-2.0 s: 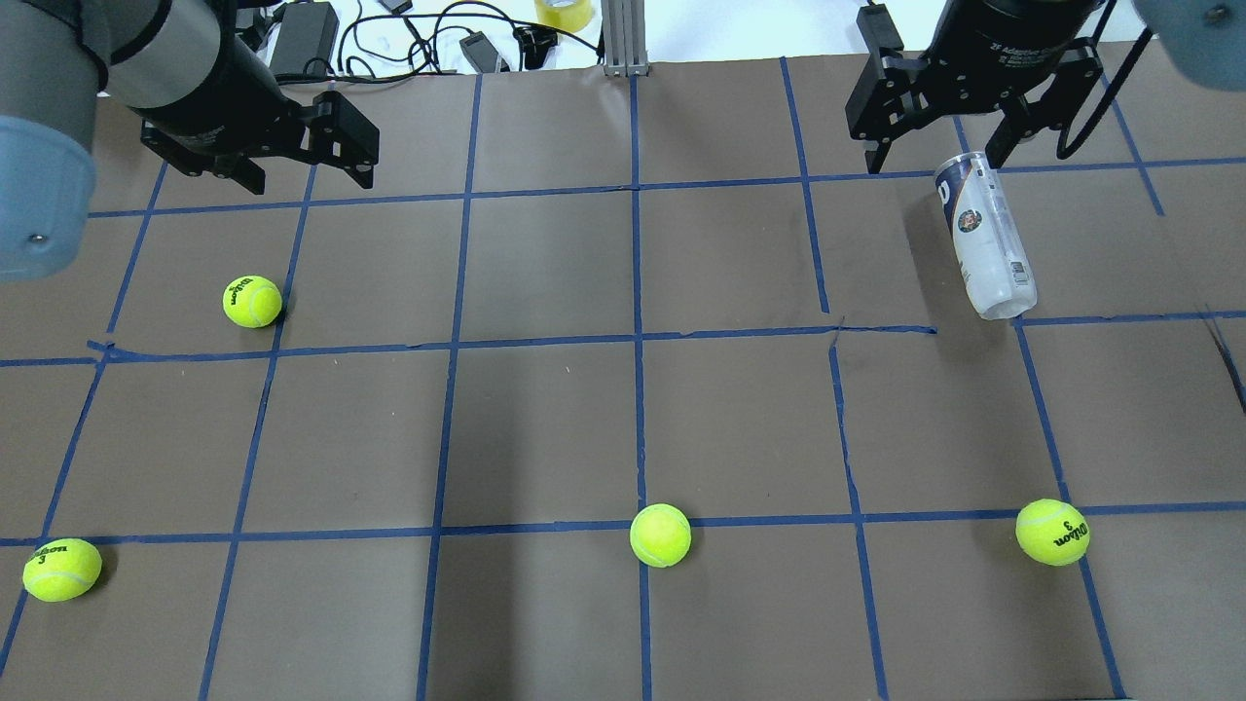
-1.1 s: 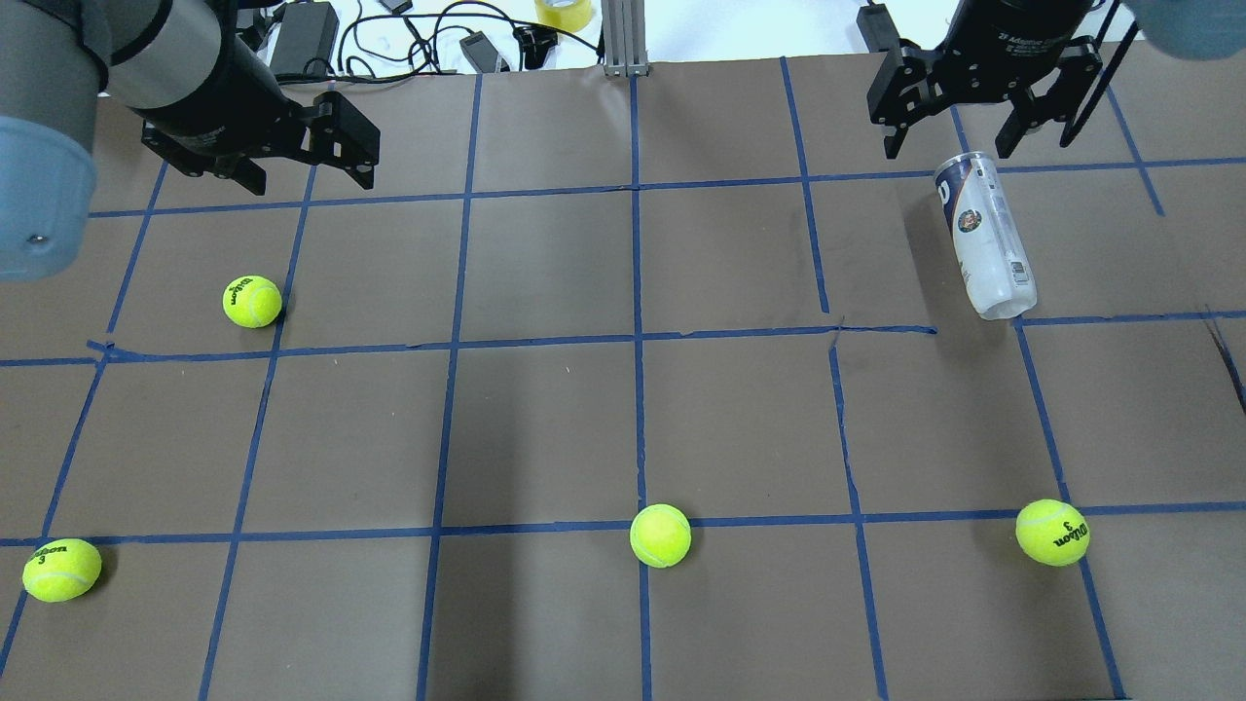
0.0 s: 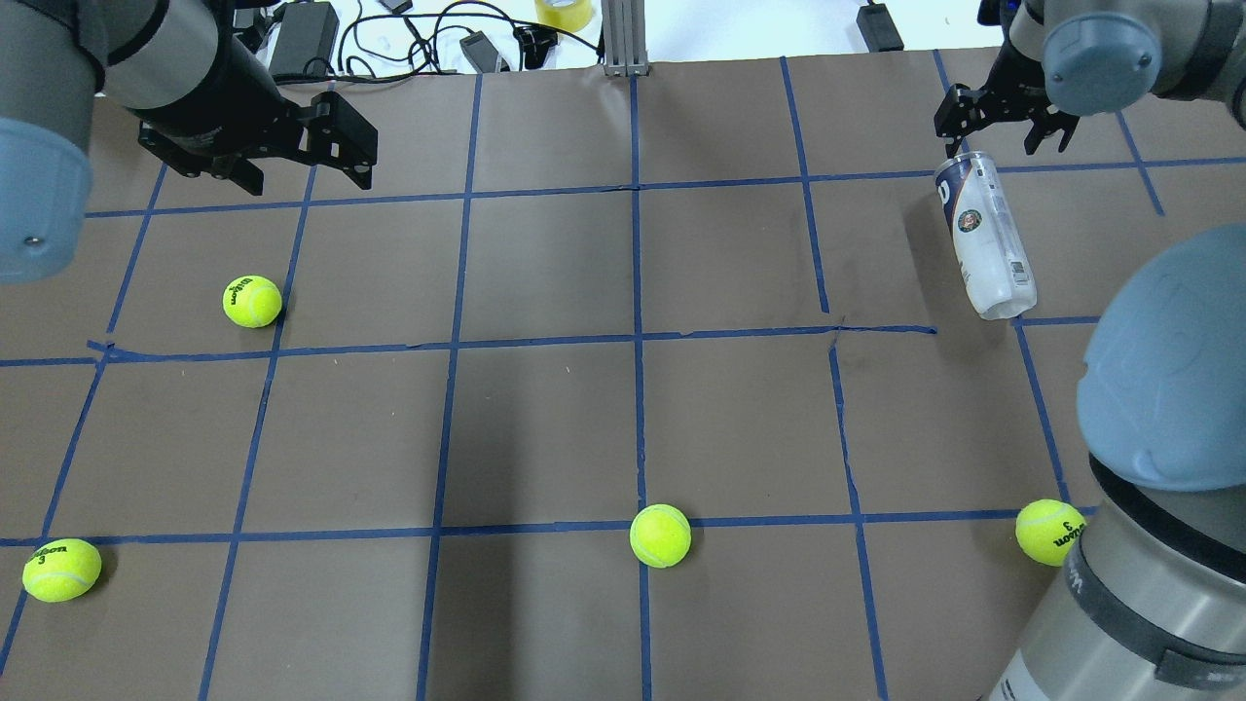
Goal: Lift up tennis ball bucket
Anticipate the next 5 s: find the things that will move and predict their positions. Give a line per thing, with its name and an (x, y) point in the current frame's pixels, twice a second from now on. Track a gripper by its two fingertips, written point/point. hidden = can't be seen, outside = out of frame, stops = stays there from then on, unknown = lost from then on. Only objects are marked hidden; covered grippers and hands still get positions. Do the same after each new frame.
white tennis ball can: (985, 236) (985, 236) (985, 236) (986, 236) (990, 238) (989, 236) (987, 225) (973, 212) (917, 221) (847, 237) (784, 252)
robot's right gripper: (952, 152)/(1025, 149) (935, 168)/(1001, 162) (932, 180)/(996, 172) (935, 183)/(998, 175) (936, 191)/(999, 185) (940, 190)/(997, 184) (934, 176)/(984, 172) (933, 155)/(987, 152) (856, 167)/(911, 161) (755, 194)/(808, 174) (697, 216)/(740, 179)

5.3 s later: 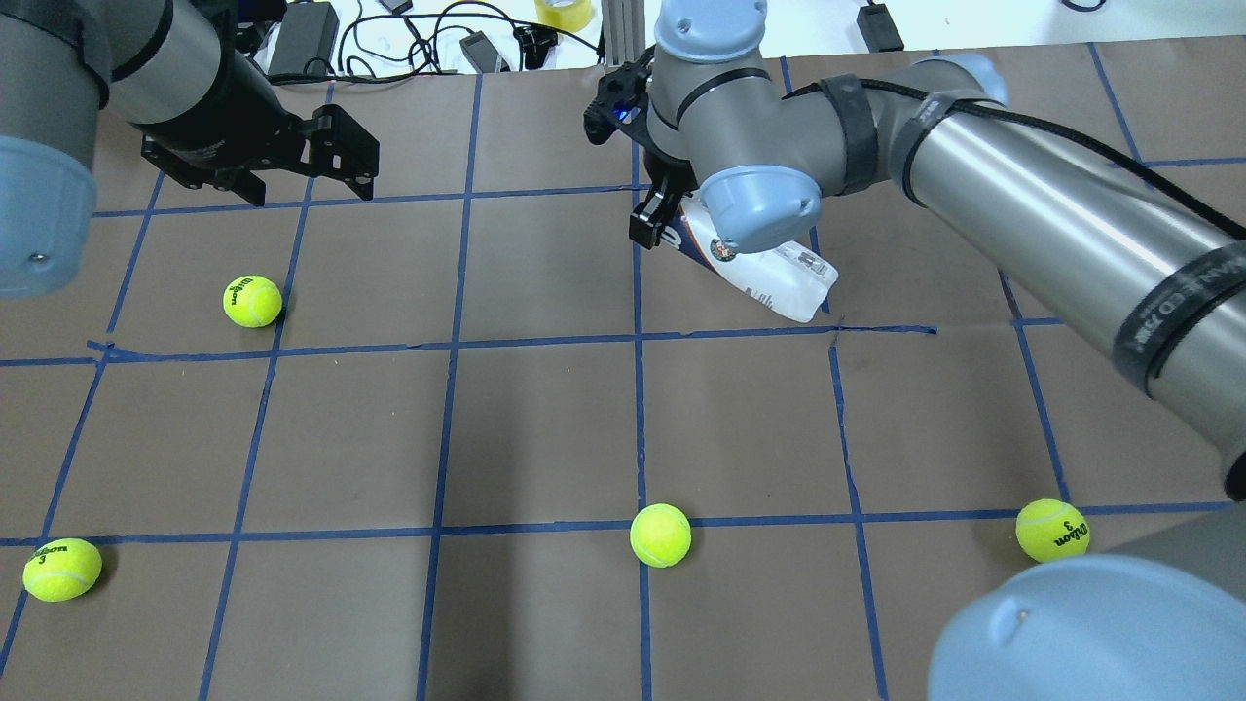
white tennis ball can: (751, 259) (709, 279) (666, 298) (624, 318) (606, 323) (590, 327) stops
robot's left gripper: (267, 197)/(365, 190) (267, 197)/(365, 190) (267, 197)/(365, 190) (263, 200)/(361, 192) (264, 197)/(360, 195) (288, 213)/(378, 212) (316, 229)/(400, 226) (400, 256)/(469, 241) (469, 279)/(521, 254) (490, 298)/(536, 277) (511, 310)/(542, 294)
robot's right gripper: (651, 240)/(683, 195) (588, 299)/(602, 246) (561, 329)/(566, 277) (542, 340)/(547, 289) (533, 342)/(539, 292) (512, 343)/(524, 281) (539, 306)/(557, 245) (643, 253)/(670, 196) (772, 202)/(820, 153) (852, 190)/(947, 164) (882, 181)/(996, 178)

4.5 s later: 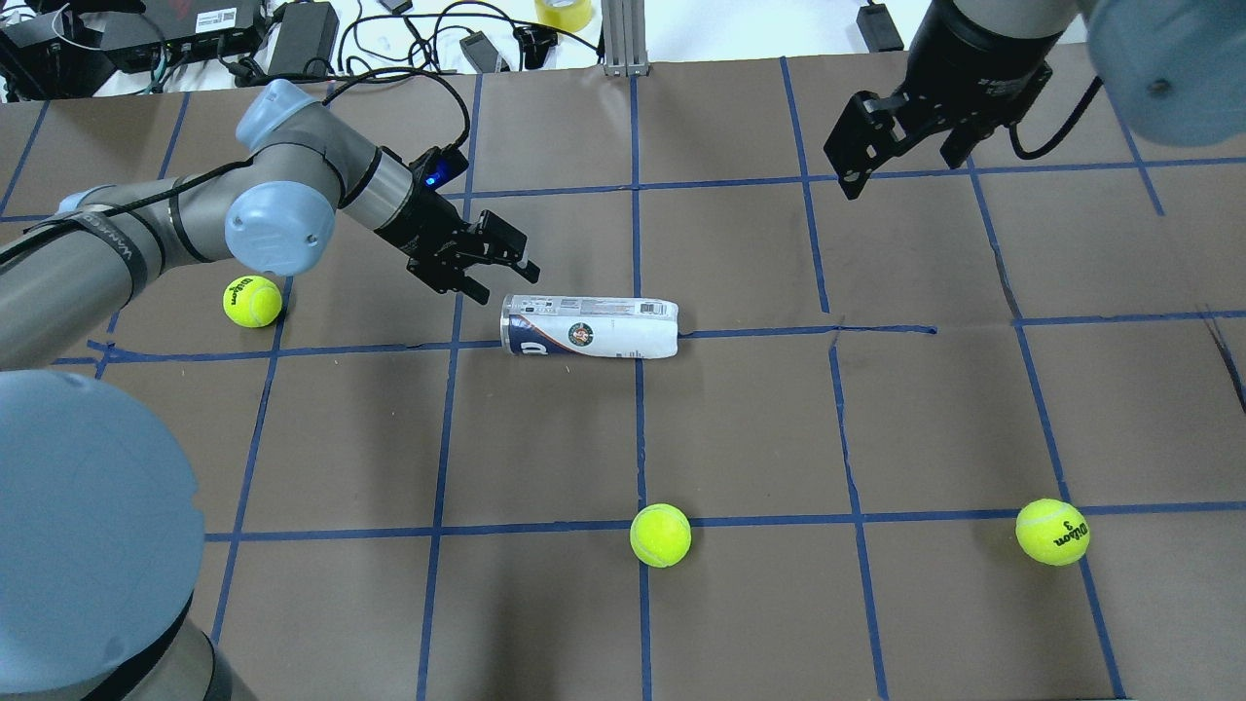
white tennis ball can: (590, 327) (590, 322) (590, 318) (574, 295) (543, 253) (511, 211) (497, 184) (507, 185) (517, 187) (508, 178) (500, 171)
robot's left gripper: (488, 296)/(535, 275) (509, 311)/(543, 293) (529, 293)/(537, 287) (547, 239)/(551, 236) (552, 167)/(556, 164) (503, 128)/(507, 127) (506, 130)/(511, 132) (526, 130)/(530, 131) (534, 140)/(538, 142) (518, 122)/(566, 136) (489, 91)/(572, 114)
robot's right gripper: (848, 189)/(942, 163) (881, 182)/(994, 178) (898, 182)/(1019, 183) (926, 205)/(1050, 201) (927, 210)/(1051, 205) (924, 218)/(1045, 208) (923, 217)/(1043, 206) stops

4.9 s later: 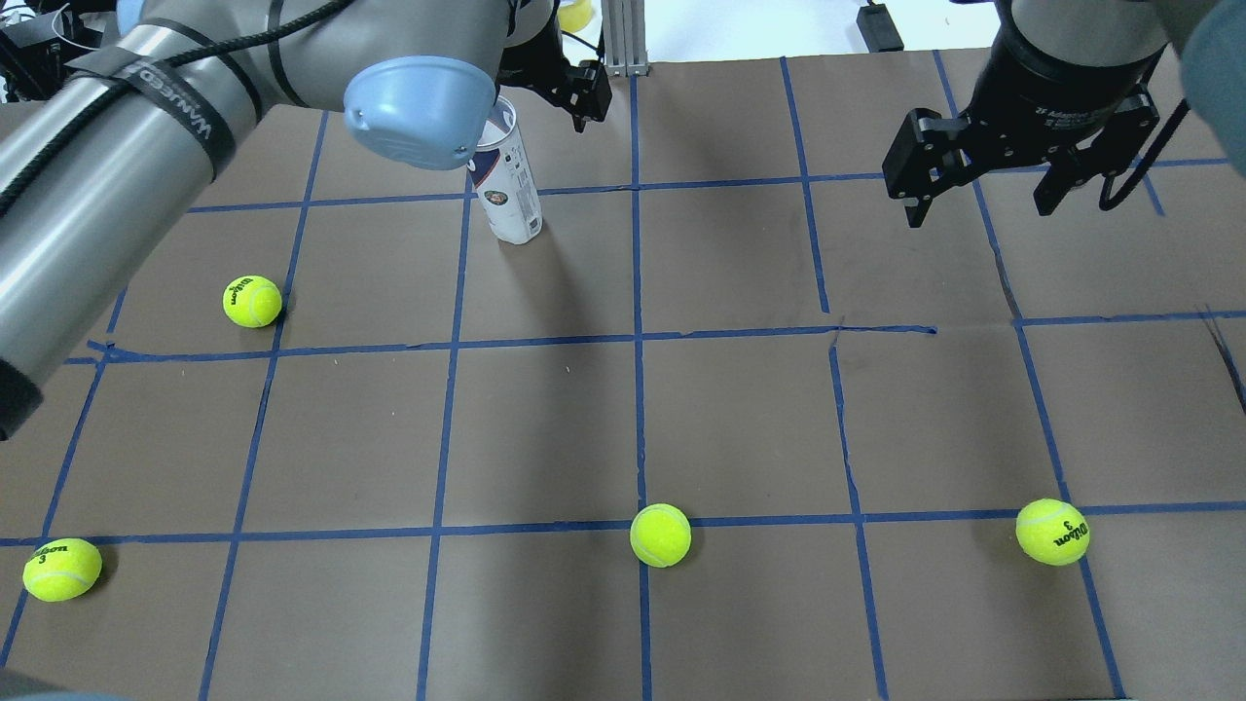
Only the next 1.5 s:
robot's left gripper: (495, 98)/(575, 121) (468, 116)/(559, 134) (391, 185)/(487, 195) (291, 204)/(396, 205)

